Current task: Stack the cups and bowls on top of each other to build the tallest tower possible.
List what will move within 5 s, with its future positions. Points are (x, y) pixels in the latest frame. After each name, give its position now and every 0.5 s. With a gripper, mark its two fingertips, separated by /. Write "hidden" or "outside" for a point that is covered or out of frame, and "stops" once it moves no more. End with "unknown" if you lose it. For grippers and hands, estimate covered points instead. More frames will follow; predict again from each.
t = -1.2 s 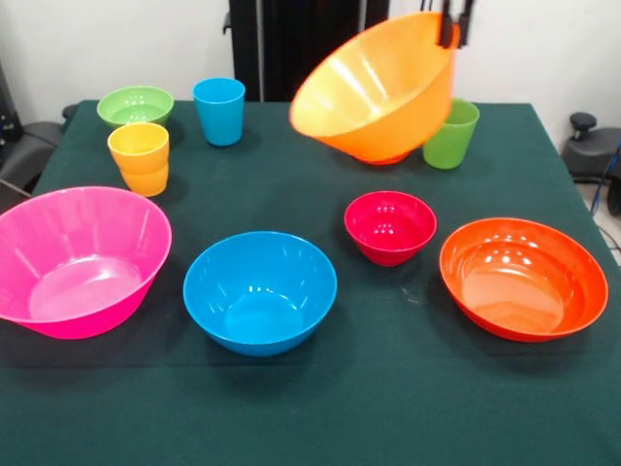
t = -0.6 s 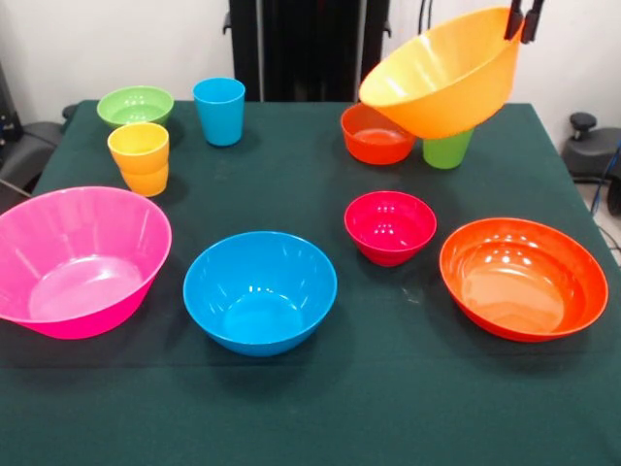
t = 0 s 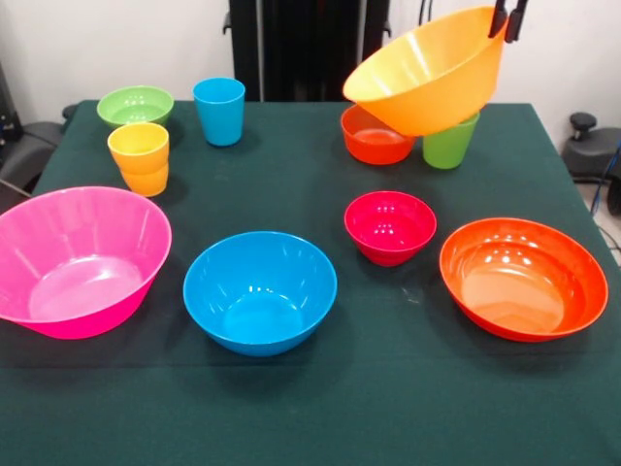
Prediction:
large yellow-orange bowl: (427, 71) (388, 74) (313, 72) (279, 75) (287, 82) (287, 86) (284, 87) (288, 88) stops
gripper: (508, 41)/(508, 41) (467, 45)/(467, 45) (367, 40)/(367, 40) (345, 48)/(345, 48) (361, 55)/(361, 55) (358, 59)/(358, 59) (356, 57)/(356, 57) (361, 58)/(361, 58) (366, 58)/(366, 58) (370, 59)/(370, 59) (363, 59)/(363, 59)

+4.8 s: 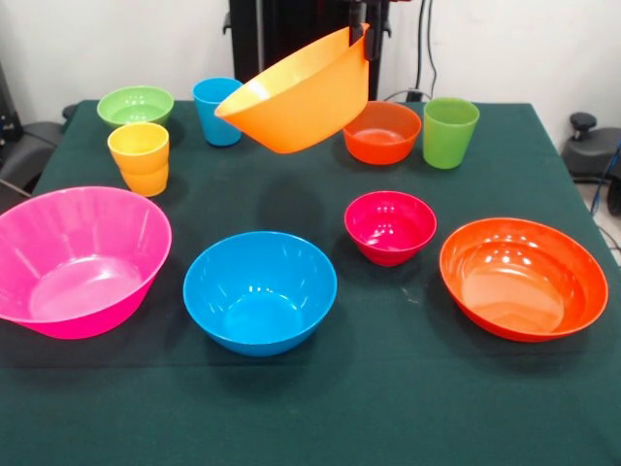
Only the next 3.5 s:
large yellow-orange bowl: (294, 89) (289, 90) (289, 90) (289, 91) (300, 115) (325, 172) stops
small crimson bowl: (390, 228) (390, 228) (390, 228) (390, 228) (394, 231) (404, 238) stops
gripper: (368, 58)/(368, 58) (362, 59)/(362, 59) (362, 59)/(362, 59) (362, 59)/(362, 59) (366, 59)/(358, 58) (379, 61)/(343, 57) (382, 61)/(346, 57) (408, 61)/(371, 57)

